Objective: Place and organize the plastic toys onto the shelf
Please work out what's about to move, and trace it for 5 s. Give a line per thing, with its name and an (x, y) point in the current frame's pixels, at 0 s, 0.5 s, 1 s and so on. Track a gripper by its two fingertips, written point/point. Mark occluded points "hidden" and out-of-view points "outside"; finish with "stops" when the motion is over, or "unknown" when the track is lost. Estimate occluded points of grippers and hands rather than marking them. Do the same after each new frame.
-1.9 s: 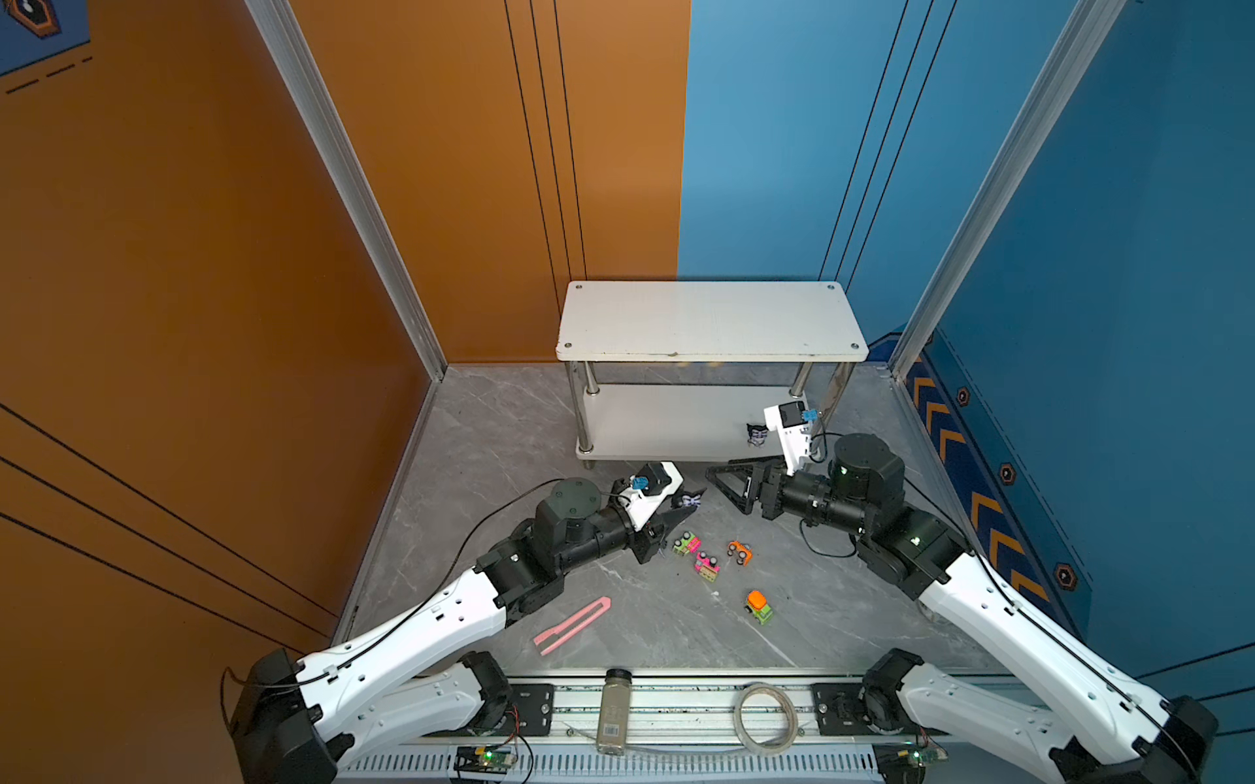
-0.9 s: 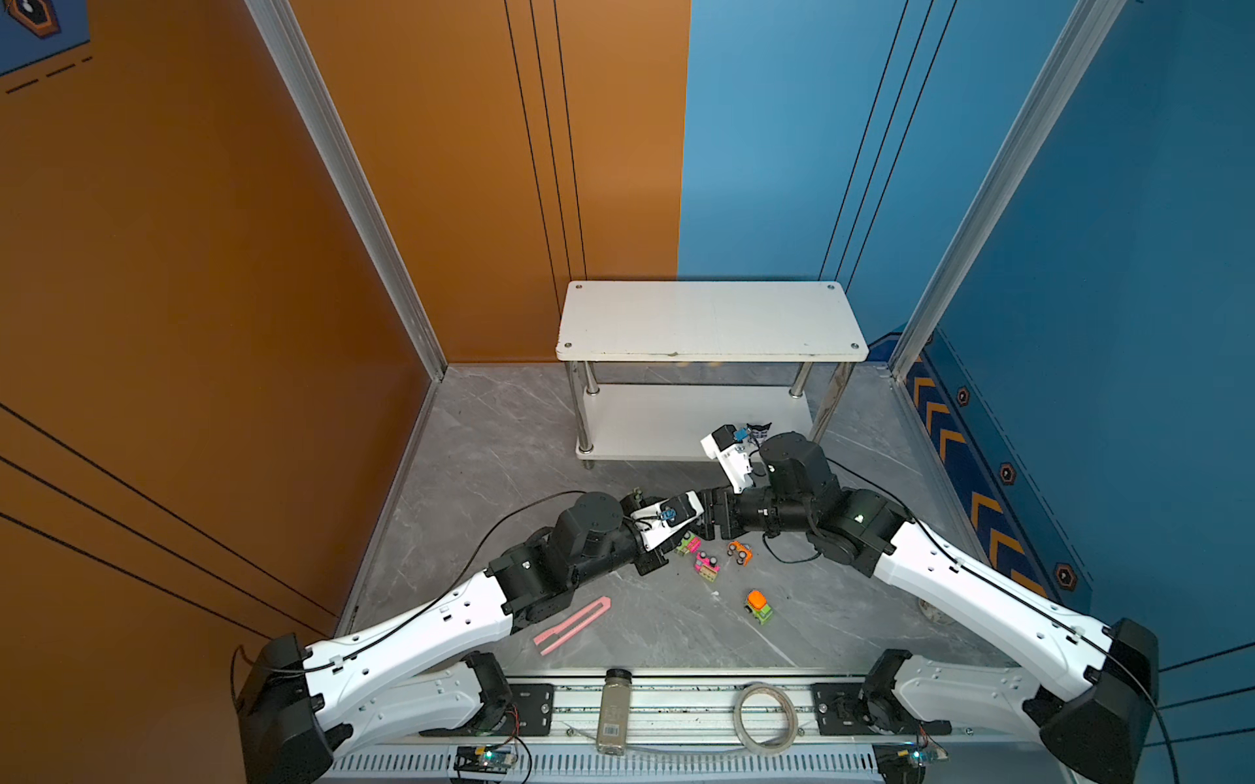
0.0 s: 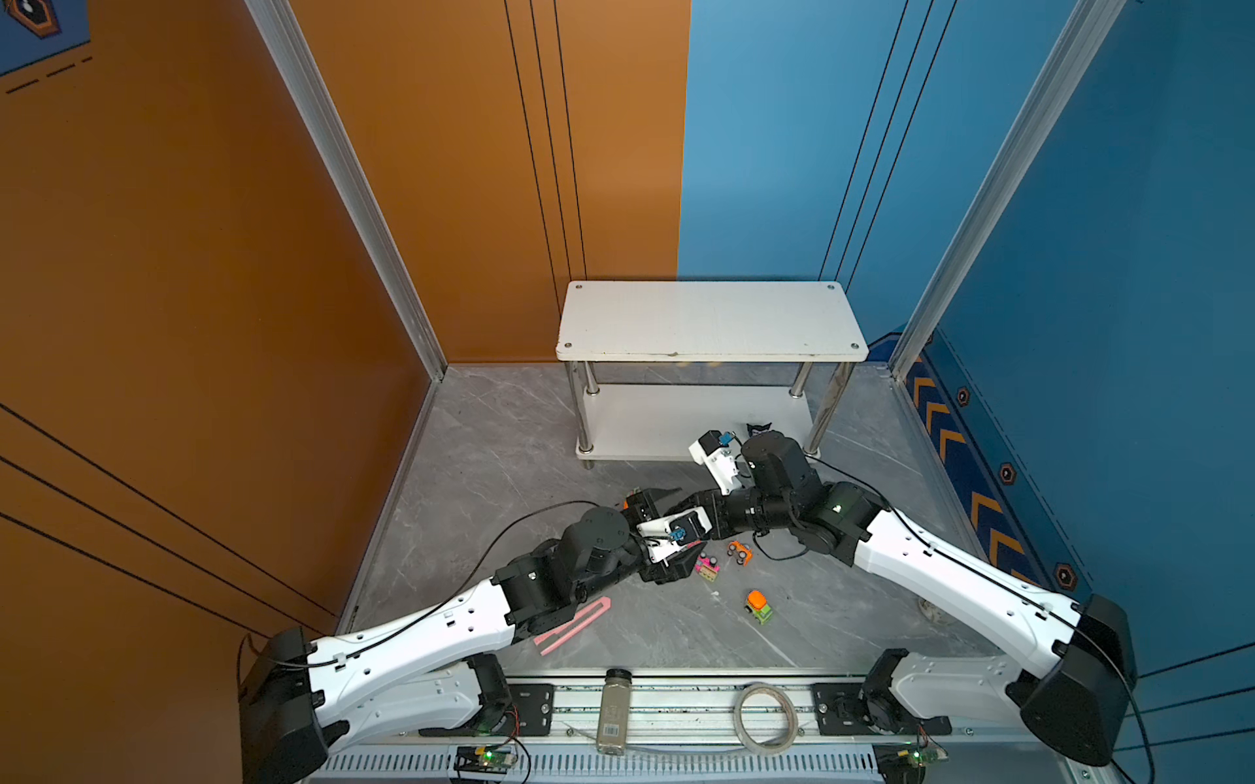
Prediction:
robot's left gripper: (680, 492)/(703, 541) (635, 474)/(675, 520) stops
robot's right gripper: (666, 519)/(682, 515) (678, 474)/(697, 468) (694, 454)/(711, 449) (700, 444)/(718, 440) (697, 444)/(713, 439) (693, 442)/(709, 436) (691, 442)/(711, 435) (689, 443)/(713, 435) (690, 446)/(715, 437) (691, 446)/(717, 437) (696, 460)/(712, 455)

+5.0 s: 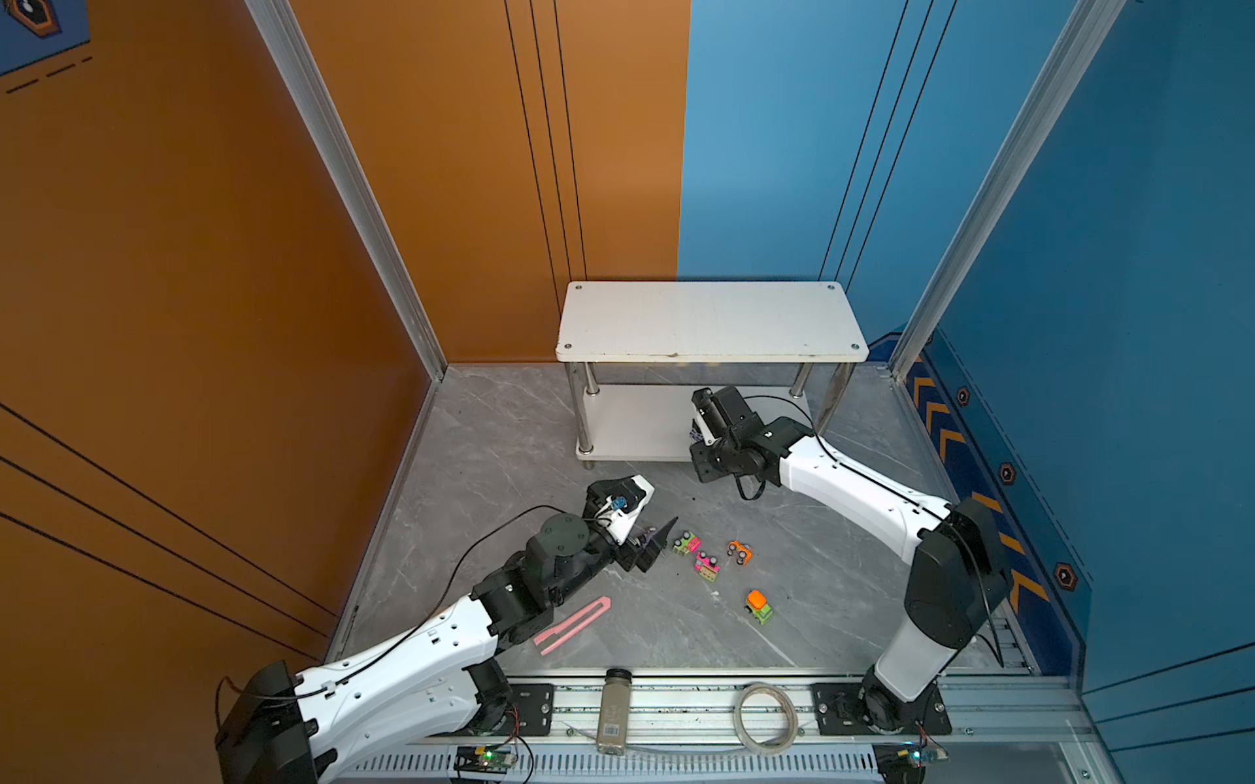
robot's left gripper: (634, 479)/(674, 518) (642, 488)/(661, 507) (639, 486)/(658, 504) (638, 486)/(658, 503) (639, 487)/(658, 504) (639, 486)/(658, 503) (604, 469)/(653, 496) (627, 508)/(630, 509) (604, 499)/(607, 500) (602, 503)/(607, 503) (588, 495)/(593, 496)
robot's right gripper: (696, 460)/(712, 455) (710, 458)/(712, 457) (708, 448)/(709, 448) (710, 439)/(711, 439) (711, 435)/(712, 434) (712, 434)/(713, 434) (724, 459)/(725, 459) (699, 513)/(700, 512) (661, 543)/(662, 543) (622, 532)/(623, 531) (627, 540)/(647, 526)

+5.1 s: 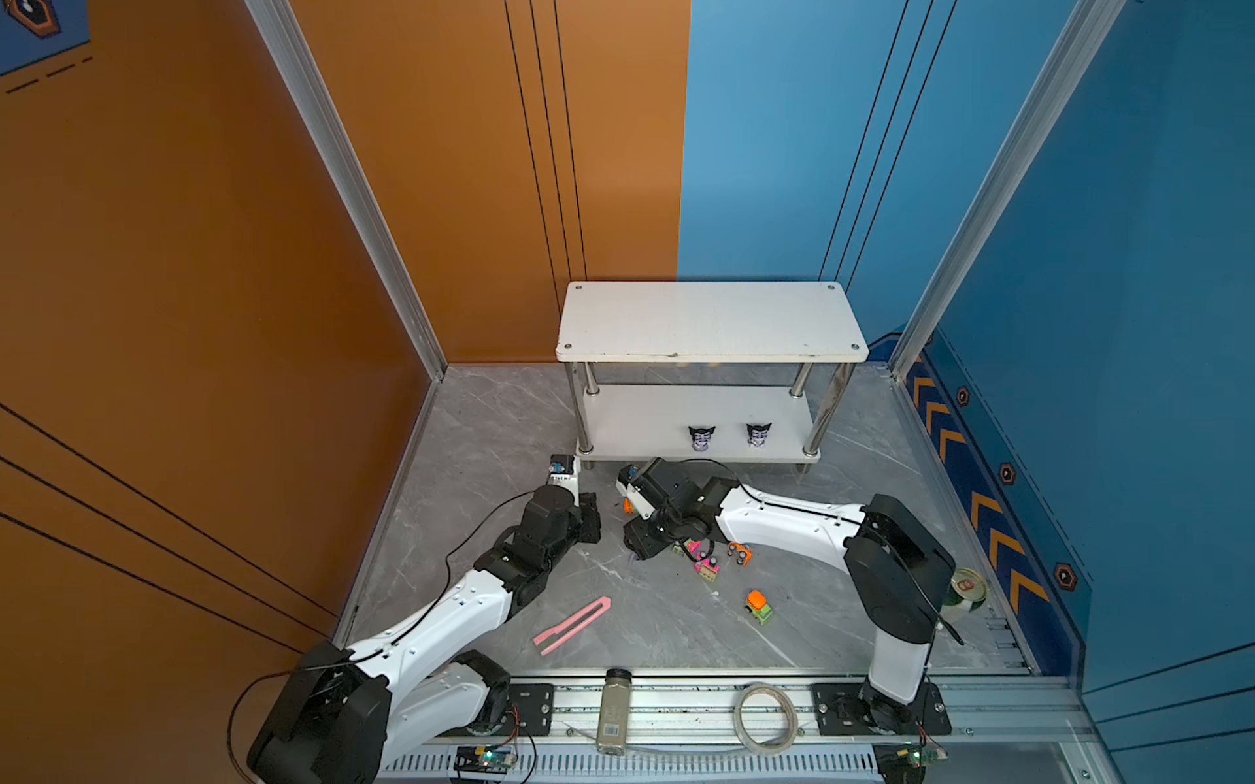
robot's right gripper: (626, 544)/(647, 529) (632, 548)/(645, 539) (633, 543)/(646, 540) (642, 555)/(656, 554) (637, 562)/(660, 561) (631, 577)/(657, 559) (636, 575)/(663, 550) (637, 574)/(661, 551) (641, 568)/(659, 554) (644, 497)/(665, 488) (641, 460)/(661, 454)

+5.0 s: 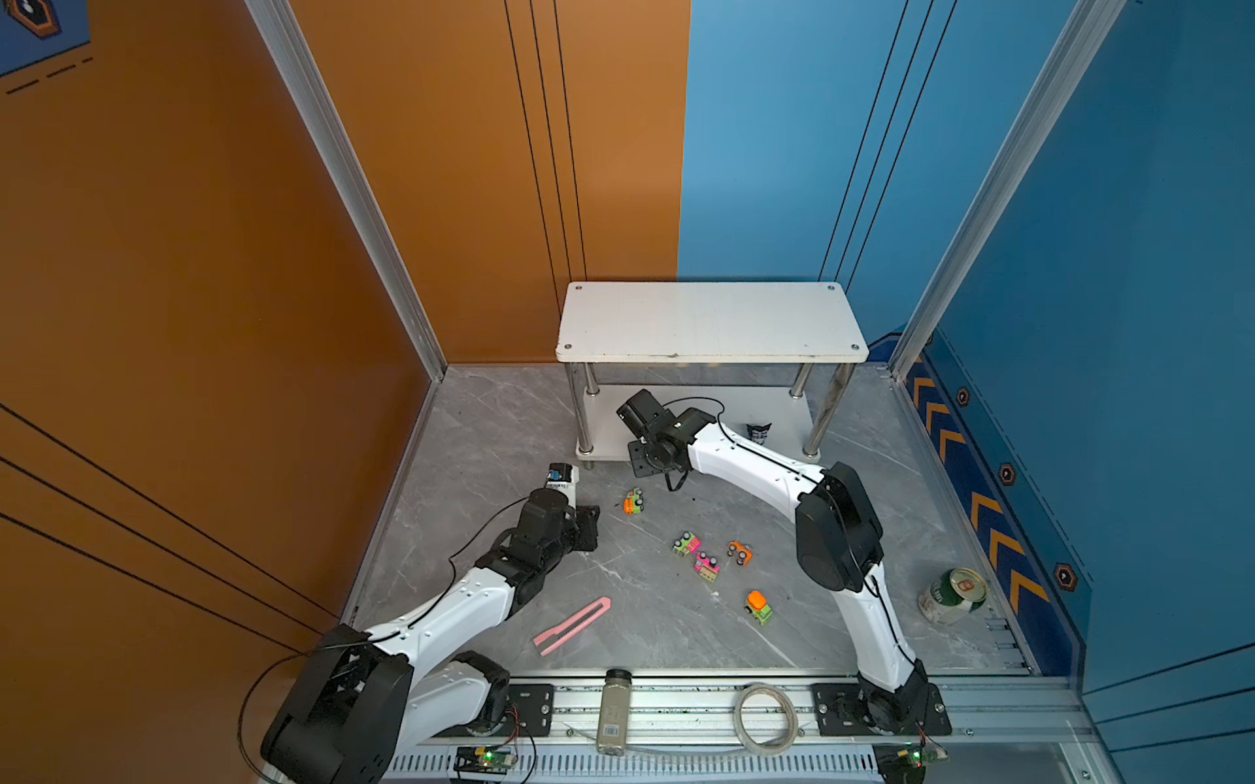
robot's right gripper: (641, 460)/(661, 454) (637, 449)/(658, 445) (636, 443)/(657, 440) (634, 440)/(655, 439) (631, 443)/(657, 441) (629, 444)/(656, 442) (618, 452)/(645, 450) (615, 453)/(643, 450) (622, 437)/(654, 437) (616, 438)/(645, 438) (618, 438)/(641, 437)

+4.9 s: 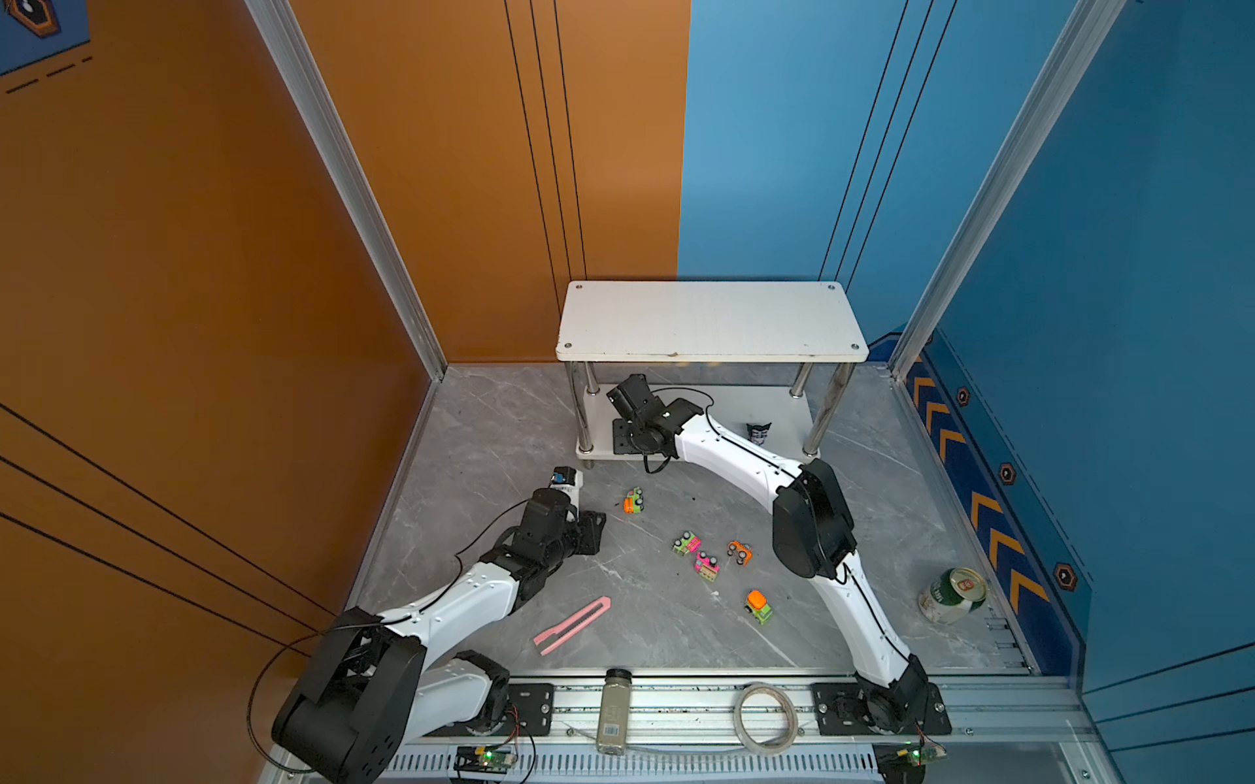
robot's left gripper: (590, 517)/(604, 518) (590, 517)/(604, 517) (590, 517)/(604, 518) (590, 516)/(604, 516) (589, 515)/(604, 515) (589, 515)/(604, 515) (587, 512)/(602, 512) (586, 512)/(607, 512) (640, 503)/(658, 508) (654, 492)/(672, 498) (653, 489)/(671, 495)
robot's right gripper: (618, 438)/(642, 437) (621, 436)/(642, 435) (632, 438)/(652, 440) (633, 434)/(653, 438) (635, 433)/(656, 437) (630, 432)/(660, 438) (626, 441)/(673, 446) (658, 502)/(697, 491) (759, 540)/(760, 540) (755, 555)/(756, 555) (735, 556)/(737, 555)

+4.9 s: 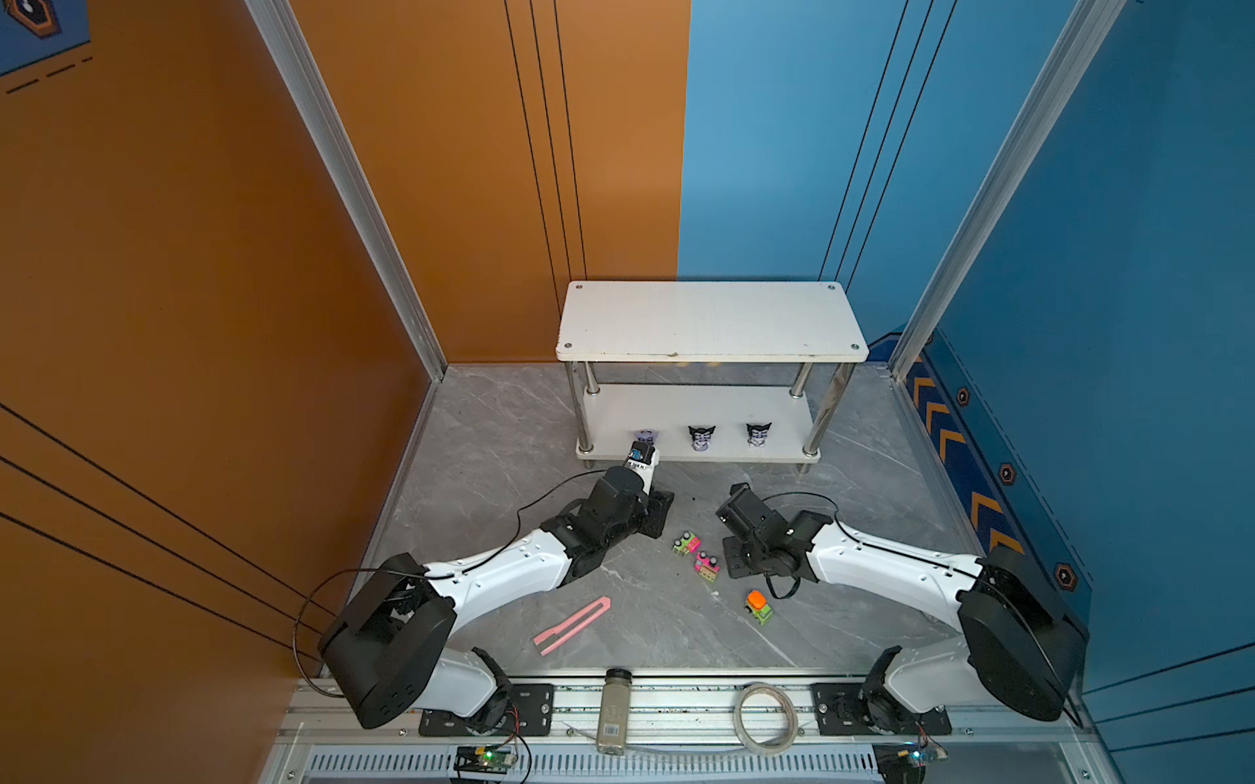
robot's left gripper: (653, 490)/(672, 496) (653, 488)/(671, 494) (652, 487)/(670, 493) (651, 486)/(670, 493) (665, 496)/(687, 506) (689, 518)/(709, 532) (703, 538)/(703, 538) (714, 549)/(715, 549) (717, 534)/(717, 534) (677, 505)/(680, 506) (656, 503)/(661, 504)
robot's right gripper: (739, 555)/(740, 555) (725, 567)/(727, 566) (745, 548)/(747, 548) (725, 566)/(727, 566) (731, 529)/(732, 529) (740, 505)/(742, 505) (737, 541)/(739, 541) (725, 531)/(726, 531) (730, 517)/(738, 518) (696, 528)/(726, 529) (708, 527)/(720, 528)

